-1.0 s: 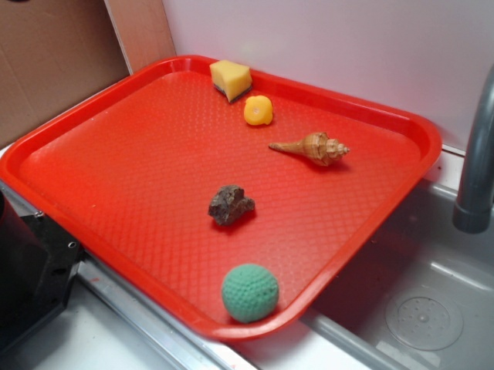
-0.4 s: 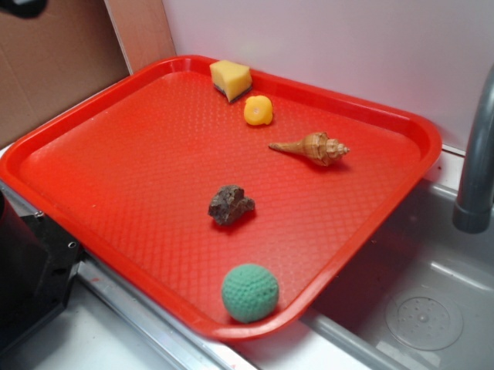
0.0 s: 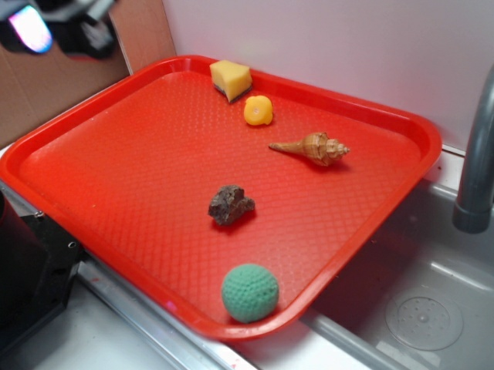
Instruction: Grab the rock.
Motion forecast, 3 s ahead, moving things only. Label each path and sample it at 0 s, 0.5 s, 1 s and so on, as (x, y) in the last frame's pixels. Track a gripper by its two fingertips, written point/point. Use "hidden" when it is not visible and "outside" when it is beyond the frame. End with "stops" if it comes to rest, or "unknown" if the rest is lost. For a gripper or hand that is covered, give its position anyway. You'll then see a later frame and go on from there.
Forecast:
robot's right gripper: (53, 57)/(105, 60) (145, 132)/(199, 140) (196, 189)/(248, 205) (215, 222)/(257, 237) (209, 216)/(243, 228) (153, 139)/(183, 150) (109, 53)/(141, 58)

